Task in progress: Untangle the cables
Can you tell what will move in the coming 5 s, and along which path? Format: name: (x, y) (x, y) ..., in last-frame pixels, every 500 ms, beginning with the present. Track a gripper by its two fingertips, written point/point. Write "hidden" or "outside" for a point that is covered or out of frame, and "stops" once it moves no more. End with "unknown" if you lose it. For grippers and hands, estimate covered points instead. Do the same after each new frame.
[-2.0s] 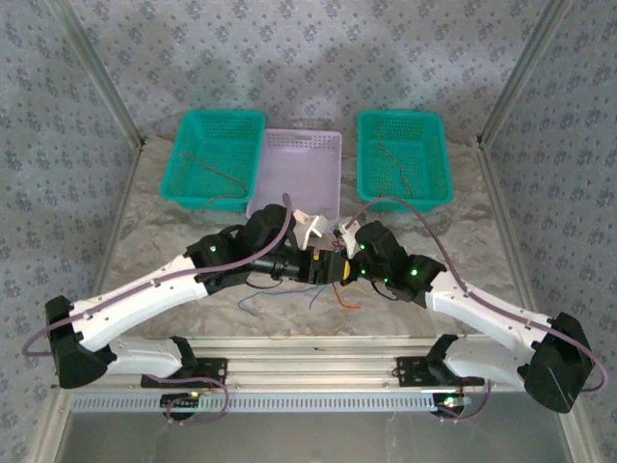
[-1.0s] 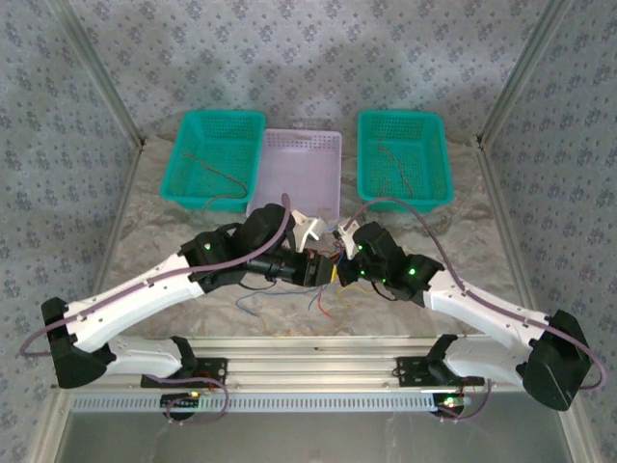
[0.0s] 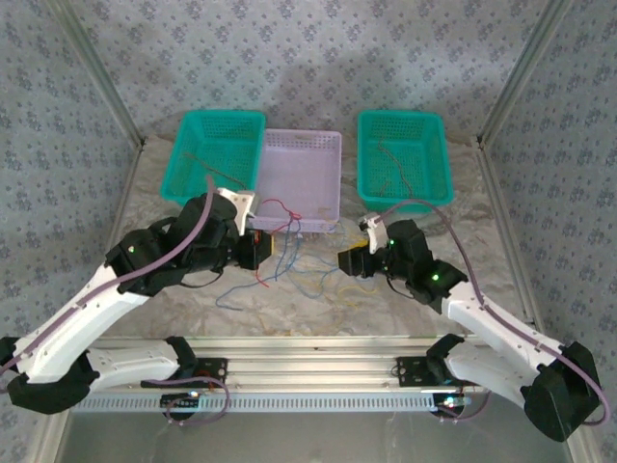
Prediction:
red cable: (275, 231) (281, 234) (281, 233) (263, 217) (211, 162) (203, 165) (209, 173) (212, 175) (216, 177) (219, 179) (221, 180)
blue cable: (269, 268) (270, 270) (278, 267) (294, 248) (333, 245) (344, 245) (350, 247) (353, 248) (352, 248) stops
blue cable: (328, 256) (328, 256) (329, 256) (337, 258) (347, 258) (351, 258) stops
blue cable: (309, 272) (310, 275) (320, 275) (329, 282) (342, 287) (347, 287) (350, 276) stops
yellow cable: (307, 319) (307, 319) (308, 320) (312, 321) (317, 320) (320, 319) (329, 314) stops
robot's left gripper: (271, 242)/(271, 242) (279, 245)/(279, 245) (279, 245)/(279, 245) (251, 234)/(251, 234) (208, 199)/(208, 199) (202, 164)/(202, 164) (210, 158)/(210, 158) (217, 162)/(217, 162) (223, 172)/(223, 172) (209, 177)/(230, 165) (244, 168)/(269, 158)
robot's right gripper: (337, 254)/(350, 249) (305, 254)/(318, 242) (298, 235)/(315, 221) (324, 221)/(324, 221) (382, 222)/(383, 222) (389, 220)/(389, 220) (397, 213)/(397, 212) (402, 213)/(402, 213) (399, 214)/(400, 214) (403, 215)/(404, 215) (393, 210)/(394, 210)

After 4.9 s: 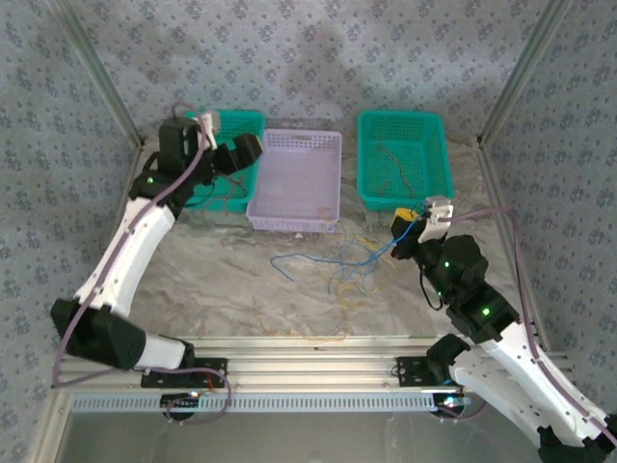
blue cable: (350, 246) (352, 234) (354, 222) (356, 210) (349, 213) (345, 213) (344, 212) (349, 205) (351, 194) (347, 188) (340, 189)
blue cable: (354, 256) (351, 255) (348, 254) (345, 254) (340, 252) (332, 249) (319, 246) (298, 252) (287, 257) (285, 257) (290, 261)
blue cable: (351, 275) (347, 273) (344, 271) (340, 269) (336, 269) (331, 269) (324, 268) (302, 268) (286, 277) (285, 279) (285, 284)
yellow cable: (331, 313) (327, 314) (324, 316) (321, 317) (320, 319) (320, 319) (316, 318) (306, 316) stops
robot's left gripper: (231, 157)/(256, 145) (288, 242)/(311, 246) (299, 269)/(319, 290) (302, 263)/(327, 286) (314, 253)/(340, 276) (317, 250)/(337, 266) (321, 250)/(321, 250) (287, 252)/(287, 252) (260, 257)/(260, 257) (256, 258)/(256, 258) (269, 268)/(269, 268)
robot's right gripper: (396, 212)/(396, 212) (385, 196)/(386, 196) (379, 177)/(379, 177) (374, 174)/(374, 174) (376, 176)/(377, 176) (373, 180)/(374, 180) (376, 182)/(376, 182) (399, 181)/(399, 182) (388, 173)/(389, 173) (388, 169)/(388, 169) (372, 180)/(372, 180)

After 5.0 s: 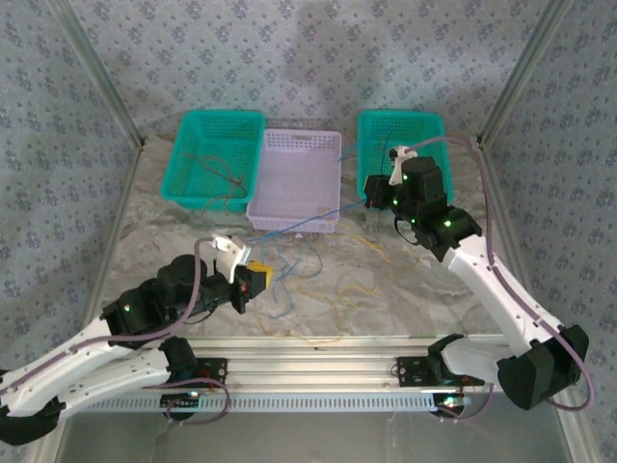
blue cable: (340, 189) (322, 193) (334, 181) (345, 170) (317, 166) (304, 170) (300, 181) (297, 185) (294, 184) (299, 182) (305, 181)
blue cable: (290, 261) (291, 273) (288, 290) (285, 307) stops
blue cable: (285, 284) (291, 302) (288, 322) (285, 342) stops
yellow cable: (308, 317) (309, 320) (311, 327) (312, 334) stops
robot's left gripper: (270, 269)/(270, 269) (279, 261)/(280, 263) (264, 252)/(266, 255) (260, 247)/(260, 247) (267, 265)/(280, 270) (267, 294)/(282, 298) (277, 306)/(293, 311) (284, 311)/(297, 315) (287, 314)/(294, 316) (291, 305)/(291, 305) (292, 273)/(292, 273)
robot's right gripper: (372, 180)/(372, 180) (354, 185)/(354, 185) (390, 186)/(391, 186) (407, 164)/(408, 164) (367, 150)/(368, 150) (344, 153)/(344, 153) (337, 172)/(340, 170) (320, 171)/(332, 164) (307, 179)/(328, 165) (297, 177)/(325, 158) (299, 167)/(328, 148)

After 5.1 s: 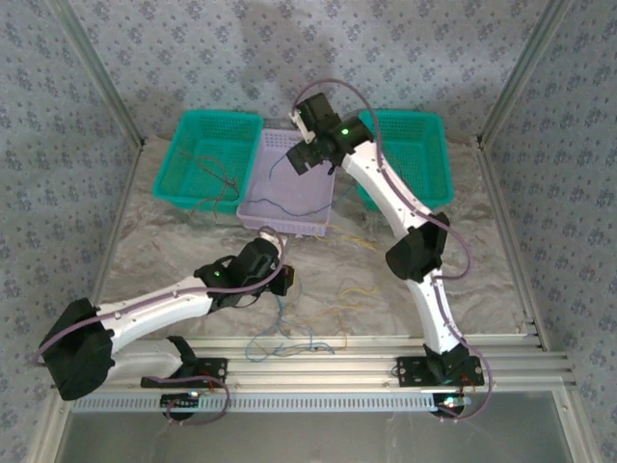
blue cable: (285, 307) (285, 307) (285, 307) (295, 308) (293, 308) (291, 309) (300, 293) (309, 277) (303, 266) (315, 249) (338, 225)
blue cable: (285, 342) (285, 342) (285, 342) (293, 343) (293, 343) (292, 343) (300, 339) (307, 335) (317, 326) (324, 312) (328, 286)
yellow cable: (312, 334) (312, 334) (312, 334) (315, 335) (315, 335) (315, 335) (316, 319) (318, 303) (326, 262) (341, 204) (346, 175)
robot's left gripper: (292, 274)/(292, 274) (281, 294)/(295, 297) (283, 316)/(297, 319) (297, 309)/(297, 309) (279, 271)/(289, 273) (229, 237)/(256, 237) (214, 243)/(242, 241) (212, 244)/(240, 242) (218, 241)/(246, 239) (243, 231)/(267, 229) (258, 236)/(281, 234)
robot's right gripper: (301, 159)/(332, 140) (297, 140)/(330, 123) (308, 164)/(342, 148) (323, 189)/(357, 173) (320, 271)/(348, 246) (305, 323)/(324, 291) (298, 328)/(311, 303) (316, 280)/(316, 280) (327, 205)/(327, 205) (344, 149)/(345, 148) (348, 103)/(349, 102)

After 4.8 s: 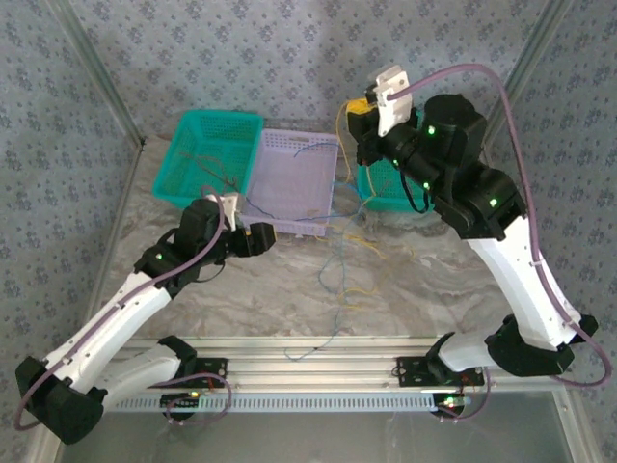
blue cable: (341, 231) (331, 221) (317, 226) (317, 241) (316, 242) (315, 243) (315, 243) (315, 245) (315, 246) stops
blue cable: (326, 302) (331, 269) (336, 270) (337, 275) (335, 279) stops
yellow cable: (352, 169) (338, 183) (330, 197) (330, 210) (328, 216) (325, 221) (325, 224) (326, 226) (327, 228) (330, 232) (330, 240)
robot's left gripper: (249, 234)/(273, 231) (277, 230)/(298, 231) (293, 231)/(314, 240) (281, 220)/(305, 232) (293, 224)/(314, 239) (292, 218)/(309, 227) (303, 221)/(307, 223) (309, 227)/(310, 227) (302, 241)/(323, 270) (306, 226)/(330, 254) (304, 213)/(327, 234)
robot's right gripper: (351, 107)/(352, 107) (329, 127)/(329, 126) (316, 148)/(317, 148) (316, 157)/(316, 157) (310, 165)/(310, 164) (305, 177)/(305, 177) (306, 180)/(306, 180) (314, 182)/(314, 181) (317, 181)/(317, 181) (315, 187)/(315, 186) (309, 198)/(309, 198)

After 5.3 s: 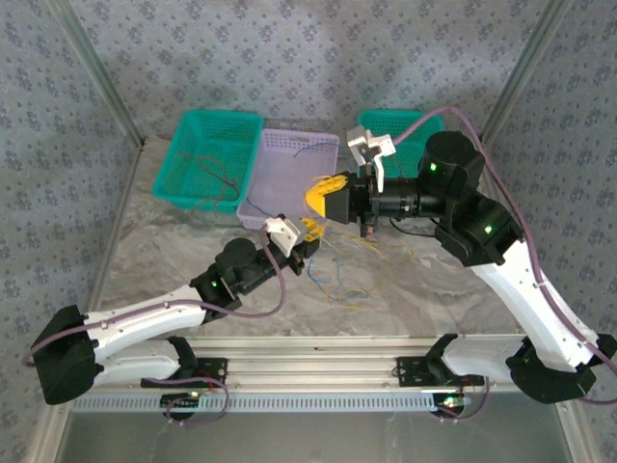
blue cable: (315, 250) (286, 254) (256, 258) (283, 179) (289, 155) (297, 187) (287, 192) stops
blue cable: (336, 284) (331, 289) (326, 295) stops
yellow cable: (330, 243) (353, 248) (376, 254) (370, 272) (366, 280) (362, 292) stops
robot's left gripper: (317, 223)/(322, 228) (298, 226)/(299, 226) (270, 200)/(270, 200) (274, 119)/(274, 119) (293, 111)/(293, 111) (290, 144)/(302, 148) (281, 138)/(307, 144) (258, 131)/(290, 130) (224, 153)/(260, 148) (202, 191)/(240, 185) (201, 194)/(238, 189)
robot's right gripper: (308, 199)/(308, 198) (344, 181)/(344, 181) (384, 201)/(385, 201) (392, 223)/(392, 223) (390, 231)/(390, 231) (376, 244)/(377, 244) (362, 232)/(381, 230) (382, 173)/(408, 178) (388, 151)/(410, 155) (380, 168)/(399, 171) (394, 169)/(394, 169)

